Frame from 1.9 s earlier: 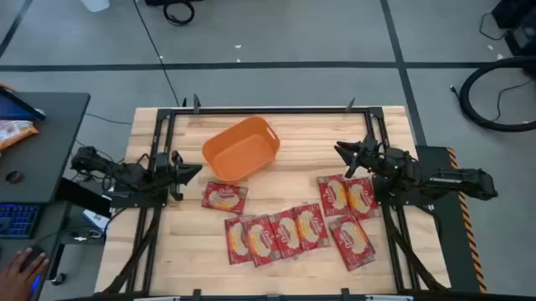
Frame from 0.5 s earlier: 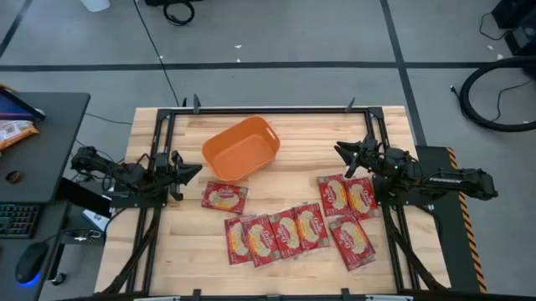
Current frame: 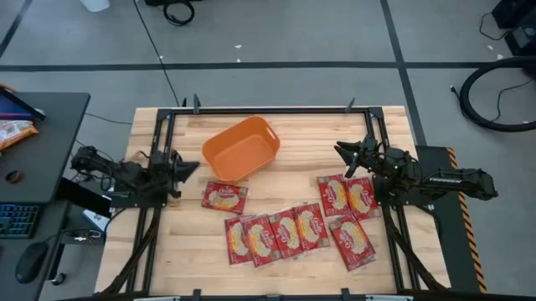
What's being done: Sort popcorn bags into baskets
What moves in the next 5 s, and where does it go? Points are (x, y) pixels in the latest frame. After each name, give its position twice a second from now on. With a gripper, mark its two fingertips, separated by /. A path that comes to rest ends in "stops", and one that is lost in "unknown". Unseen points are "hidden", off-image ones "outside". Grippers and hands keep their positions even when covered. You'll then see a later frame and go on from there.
red popcorn bag: (261, 240) (261, 240) (261, 240) (261, 240) (261, 240) (261, 240) (261, 239) (260, 239) (258, 231) (247, 194) (237, 156)
robot's left gripper: (200, 162)/(200, 163) (195, 156)/(195, 157) (200, 171)/(200, 172) (230, 190)/(230, 195) (244, 202)/(243, 209) (252, 214)/(247, 226) (254, 230)/(245, 236) (252, 230)/(248, 233) (250, 222)/(249, 223) (236, 167)/(237, 168) (228, 149)/(232, 155)
robot's right gripper: (334, 146)/(336, 142) (334, 145)/(337, 141) (339, 144)/(340, 140) (338, 152)/(337, 147) (328, 161)/(327, 155) (325, 164)/(325, 158) stops

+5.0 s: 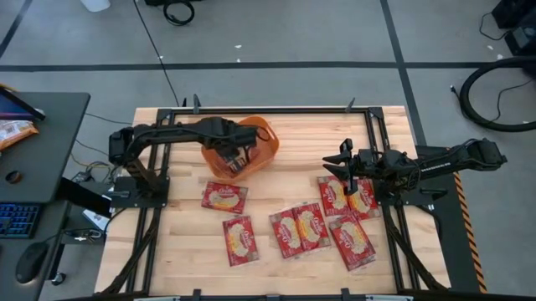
red popcorn bag: (286, 233) (286, 233) (288, 233) (290, 232) (291, 232) (291, 230) (280, 213) (251, 176) (232, 159) (234, 158) (236, 157)
robot's left gripper: (228, 149)/(232, 155) (273, 185)/(274, 195) (278, 220)/(273, 228) (281, 225)/(275, 230) (287, 224)/(280, 228) (283, 228)/(282, 229) (273, 215)/(273, 215) (243, 175)/(243, 175) (231, 160)/(231, 160) (234, 152)/(236, 156) (259, 189)/(257, 196)

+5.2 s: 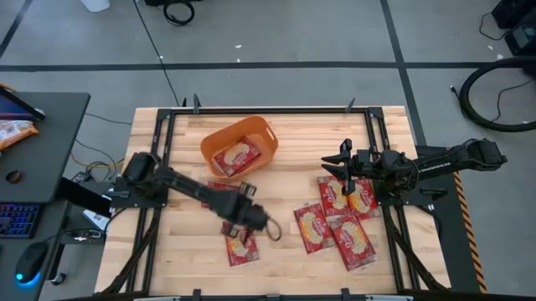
red popcorn bag: (224, 197) (224, 197) (224, 197) (229, 190) (238, 177) (246, 164) (246, 150) (246, 149) (245, 155) stops
robot's left gripper: (245, 206)/(243, 212) (221, 207)/(219, 214) (219, 203)/(217, 211) (222, 208)/(222, 209) (244, 202)/(244, 203) (245, 171)/(245, 171) (238, 156)/(238, 157) (233, 145)/(233, 145) (243, 162)/(246, 169) (252, 203)/(250, 212) (239, 236)/(233, 242)

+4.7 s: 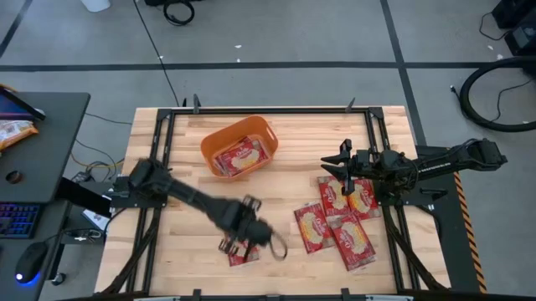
red popcorn bag: (240, 241) (240, 241) (240, 241) (241, 240) (241, 224) (245, 210) (248, 206) (247, 205) (247, 203) (251, 204) (257, 193)
robot's left gripper: (248, 223)/(244, 230) (235, 239)/(229, 244) (238, 239)/(231, 243) (243, 237)/(236, 240) (242, 222)/(239, 228) (246, 200)/(247, 207) (253, 210)/(253, 220) (249, 211)/(248, 223) (244, 212)/(243, 215) (245, 212)/(245, 212) (253, 194)/(253, 194)

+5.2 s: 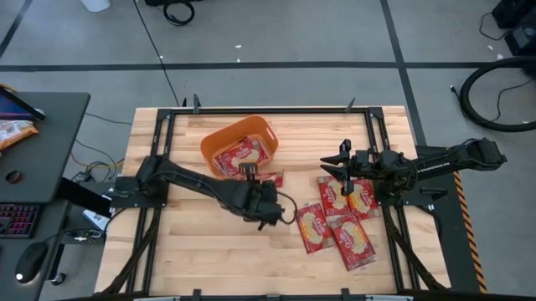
red popcorn bag: (259, 181) (246, 161) (238, 148) stops
red popcorn bag: (314, 227) (314, 227) (314, 227) (314, 227) (314, 227) (314, 227) (314, 227) (313, 225) (309, 222) (297, 218) (290, 215)
robot's left gripper: (256, 184)/(256, 184) (241, 162)/(241, 162) (235, 149)/(235, 149) (242, 157)/(243, 161) (264, 179)/(263, 187) (295, 200)/(292, 207) (299, 213)/(294, 218) (299, 215)/(295, 218) (293, 213)/(293, 214) (281, 205)/(281, 205) (274, 204)/(273, 205)

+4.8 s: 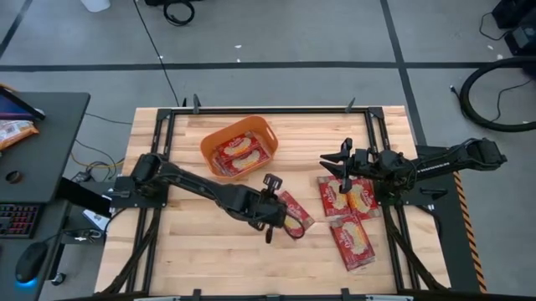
red popcorn bag: (290, 215) (290, 215) (290, 212) (288, 208) (281, 201) (263, 179) (245, 159) stops
robot's left gripper: (276, 198)/(276, 198) (278, 211)/(275, 219) (280, 213)/(276, 221) (277, 212)/(277, 212) (274, 198)/(274, 198) (253, 172)/(253, 172) (226, 148)/(226, 148) (241, 150)/(242, 158) (250, 165)/(251, 172) stops
robot's right gripper: (319, 162)/(320, 156) (319, 162)/(320, 156) (320, 162)/(320, 156) (319, 162)/(320, 156) (319, 162)/(320, 156) (319, 162)/(320, 156) (319, 162)/(320, 156) (320, 162)/(320, 156) (313, 168)/(313, 162) (297, 173)/(298, 168) (307, 181)/(309, 176)

